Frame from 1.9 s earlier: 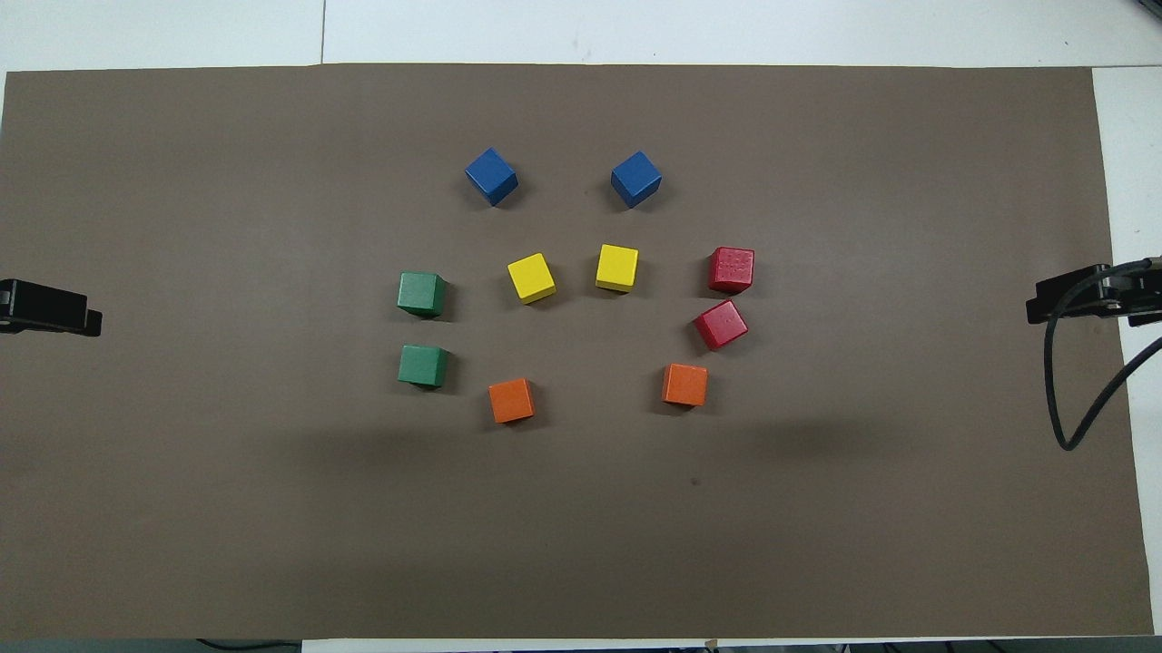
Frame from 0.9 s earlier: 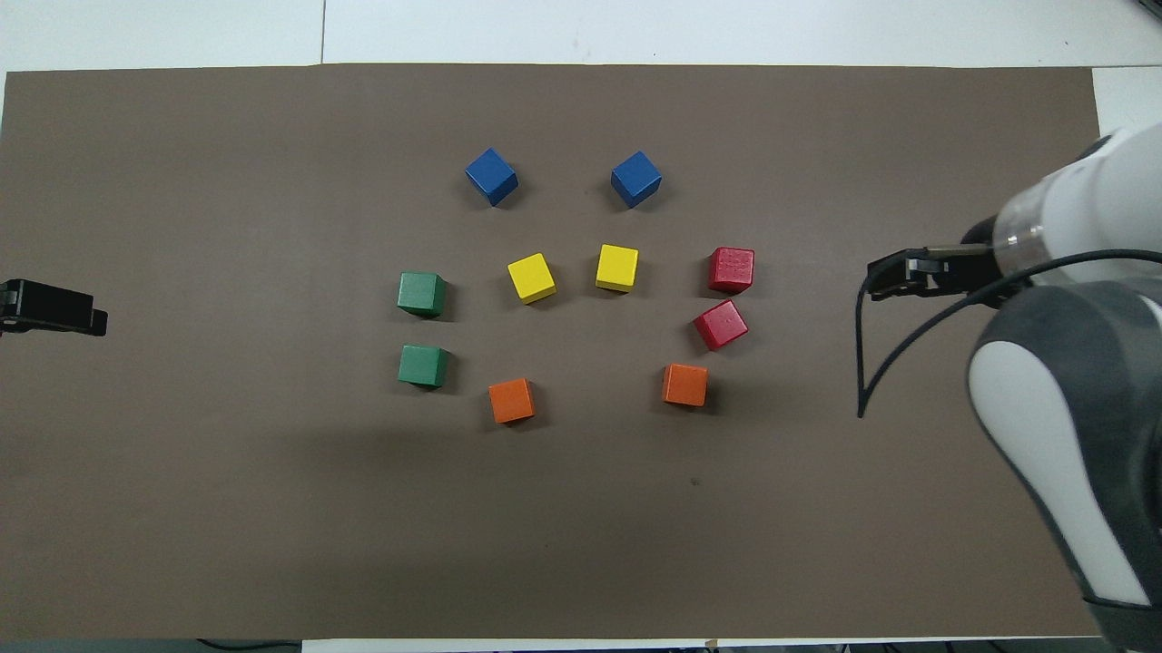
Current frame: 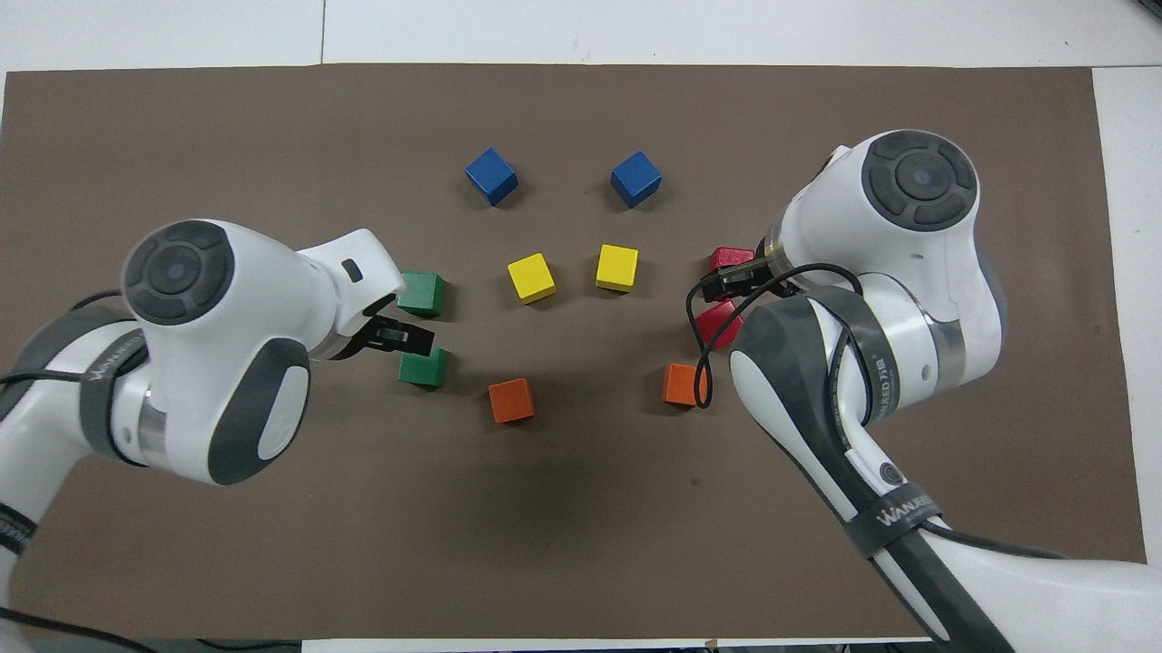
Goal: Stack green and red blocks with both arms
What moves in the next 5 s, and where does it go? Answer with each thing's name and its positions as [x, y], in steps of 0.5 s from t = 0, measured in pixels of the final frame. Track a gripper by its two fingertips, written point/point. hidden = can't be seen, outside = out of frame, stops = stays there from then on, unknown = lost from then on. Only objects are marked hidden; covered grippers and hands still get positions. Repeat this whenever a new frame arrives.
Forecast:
green cube: [423, 365] [423, 365] [423, 365] [423, 365] [423, 365] [334, 352] [169, 360] [124, 371] [141, 377] [158, 379] [160, 379]
red cube: [721, 325] [721, 325] [721, 325] [721, 325] [721, 325] [776, 288] [915, 244] [932, 250] [914, 269] [910, 279] [910, 281]
robot's left gripper: [431, 339]/[363, 325] [448, 355]/[385, 340] [450, 361]/[388, 349] [455, 366]/[396, 356] [448, 367]/[413, 361] [389, 347]/[350, 344] [191, 356]/[148, 357] [134, 371]/[92, 370] [166, 375]/[128, 374] [178, 378]/[141, 377] [180, 378]/[144, 377]
robot's right gripper: [787, 280]/[716, 295] [775, 294]/[708, 310] [770, 305]/[706, 320] [756, 313]/[694, 329] [744, 316]/[686, 331] [755, 305]/[720, 313] [944, 228]/[901, 230] [954, 246]/[913, 245] [927, 267]/[889, 266] [925, 273]/[888, 272] [925, 281]/[890, 280]

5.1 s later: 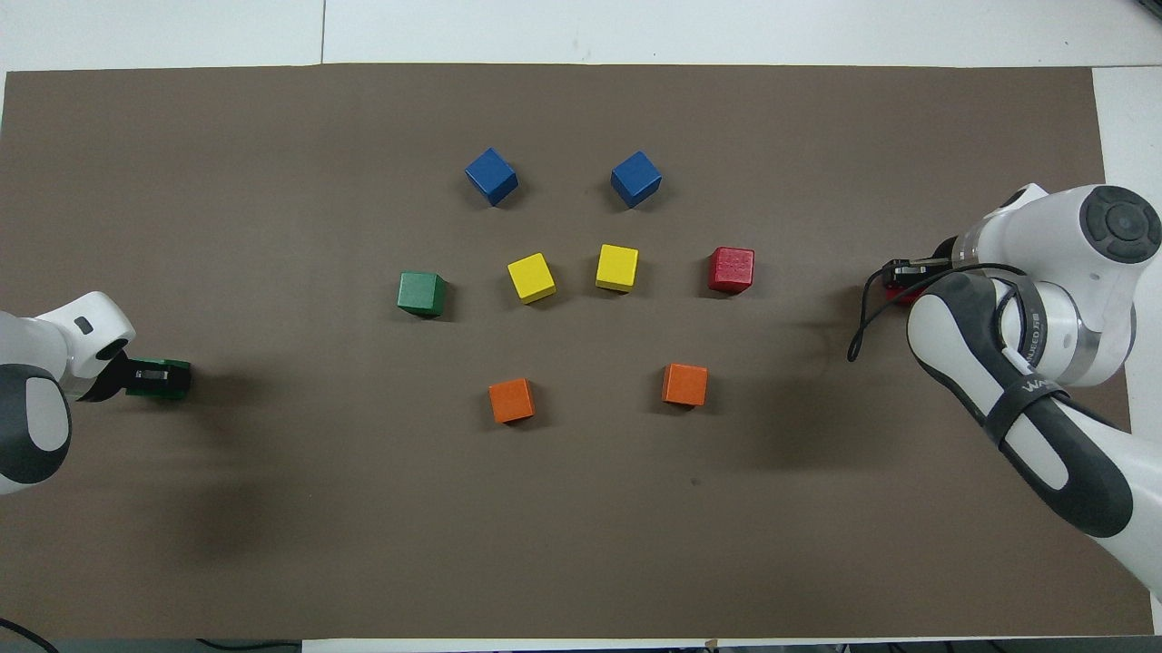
green cube: [421, 294] [421, 294] [421, 294] [421, 294] [421, 294] [421, 294] [422, 294] [425, 296] [350, 289] [231, 305] [138, 346]
red cube: [732, 270] [732, 270] [732, 270] [732, 270] [732, 270] [732, 270] [731, 270] [744, 260] [889, 241] [978, 249] [957, 254]
robot's left gripper: [181, 378]/[141, 377] [155, 349]/[88, 342] [251, 267]/[174, 261] [382, 259]/[311, 256] [431, 261]/[365, 260] [443, 272]/[380, 272] [454, 286]/[392, 286] [446, 297]/[407, 296] [393, 280]/[354, 282] [201, 315]/[157, 315] [142, 363]/[102, 362]
robot's right gripper: [925, 280]/[890, 280] [951, 265]/[887, 269] [949, 195]/[874, 199] [802, 201]/[732, 198] [784, 226]/[718, 215] [777, 246]/[714, 236] [763, 268]/[702, 259] [768, 259]/[731, 254] [956, 238]/[912, 239] [999, 255]/[958, 256] [967, 256]/[927, 255]

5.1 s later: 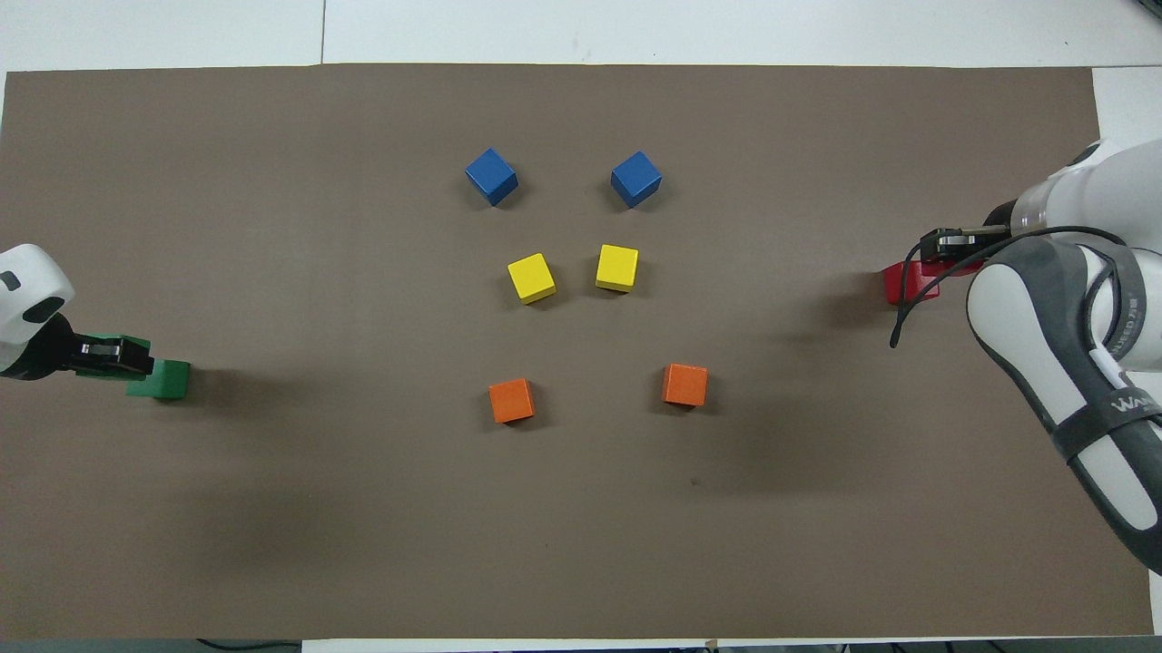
green cube: [113, 357] [113, 367] [129, 372] stops
red cube: [951, 256] [946, 260] [935, 271] stops
robot's left gripper: [140, 368]/[100, 369] [149, 370]/[110, 371] [157, 373]/[118, 374] [156, 375]/[117, 376] [158, 373]/[119, 374] [173, 377]/[106, 379] [129, 360]/[57, 360] [55, 340]/outside [43, 328]/outside [70, 316]/outside [90, 304]/outside
robot's right gripper: [967, 257]/[926, 256] [955, 265]/[916, 264] [951, 273]/[912, 273] [948, 276]/[910, 276] [960, 275]/[903, 275] [973, 273]/[906, 273] [1055, 264]/[970, 268] [1143, 287]/[1042, 292] [1124, 285]/[1028, 290] stops

